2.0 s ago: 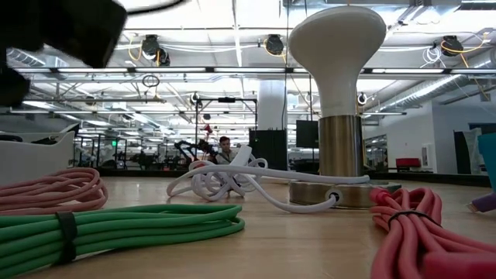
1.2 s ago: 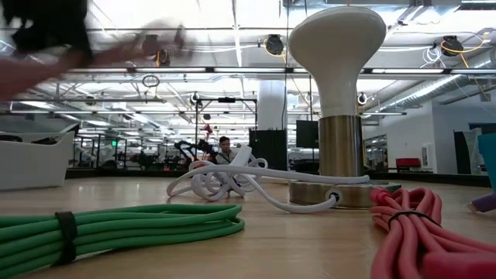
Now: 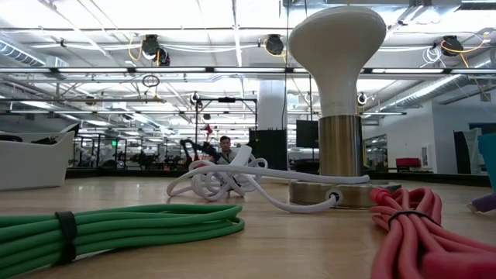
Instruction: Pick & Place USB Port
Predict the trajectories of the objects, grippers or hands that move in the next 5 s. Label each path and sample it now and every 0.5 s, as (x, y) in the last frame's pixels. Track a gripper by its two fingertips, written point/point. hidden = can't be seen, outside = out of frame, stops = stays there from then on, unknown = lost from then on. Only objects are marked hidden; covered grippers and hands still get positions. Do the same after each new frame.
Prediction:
pink coiled cable: hidden hidden hidden hidden hidden hidden (339, 2) (404, 70) hidden hidden hidden
robot's left gripper: outside outside outside outside outside outside outside (147, 2)/outside (139, 19)/(137, 8) (131, 37)/(127, 26) (124, 31)/(118, 18)
robot's right gripper: outside outside outside outside outside outside outside (370, 77)/(370, 78) (466, 73)/(465, 73) outside outside

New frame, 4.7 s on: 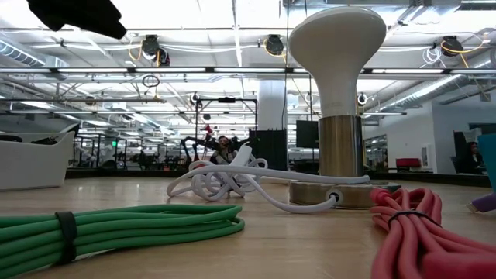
robot's left gripper: (125, 33)/(120, 20) (126, 31)/(120, 18) (127, 3)/outside outside outside outside outside outside outside outside outside
robot's right gripper: outside outside outside outside outside/(486, 50) outside/(482, 27) outside outside outside outside outside

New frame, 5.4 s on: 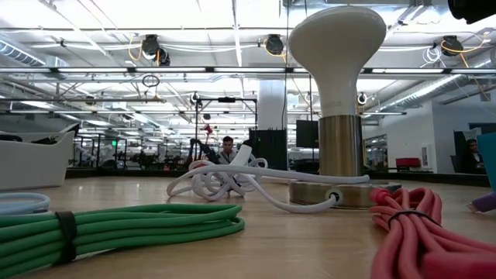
light blue coiled cable: (17, 205) (17, 205) (17, 205) (17, 205) (17, 205) (17, 205) (17, 205) (17, 205) (17, 205) (17, 205) (41, 186)
robot's left gripper: outside outside outside outside outside outside outside outside (50, 78)/(9, 46) outside outside
robot's right gripper: outside outside outside (414, 16)/(414, 16) outside outside outside outside outside outside outside

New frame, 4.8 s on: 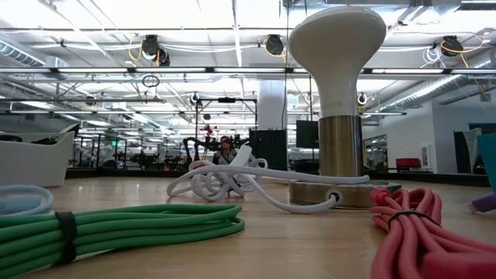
light blue coiled cable: (19, 201) (74, 163) hidden hidden hidden hidden hidden hidden hidden hidden hidden

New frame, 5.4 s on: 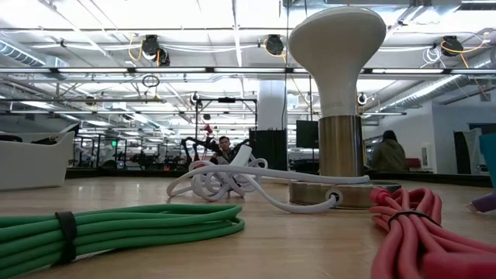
white coiled USB cable: (254, 178) (254, 178) (254, 178) (254, 178) (254, 178) (254, 178) (238, 155) (168, 86) (71, 47) (52, 63) (92, 44)
robot's left gripper: outside outside (144, 40)/(145, 38) (201, 96)/(205, 97) (227, 130)/(232, 128) (233, 172)/(248, 171) (229, 178)/(231, 179) (172, 77)/(174, 76) (62, 65)/(64, 64) (21, 81)/(25, 80) (130, 41)/(133, 39)
robot's right gripper: outside outside outside outside outside outside outside outside outside outside (302, 34)/(302, 34)

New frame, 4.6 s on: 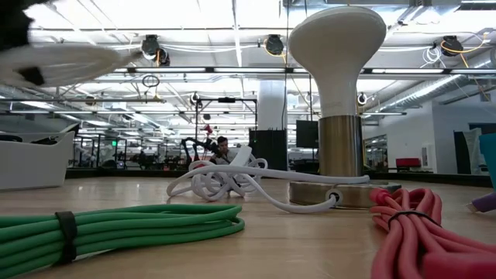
white coiled USB cable: (51, 65) (103, 39) (154, 13) (181, 4) (159, 2) (153, 2) hidden hidden (262, 8) (289, 16) (284, 16)
metal lamp with white bulb: (339, 109) (339, 109) (339, 109) (339, 109) (339, 109) (339, 109) (339, 109) (339, 109) (343, 108) (361, 105) (377, 103)
robot's left gripper: (36, 84)/(40, 84) (146, 19)/(149, 16) outside outside outside outside outside outside outside outside outside
robot's right gripper: outside (282, 20)/(282, 20) outside outside outside outside outside outside outside outside outside

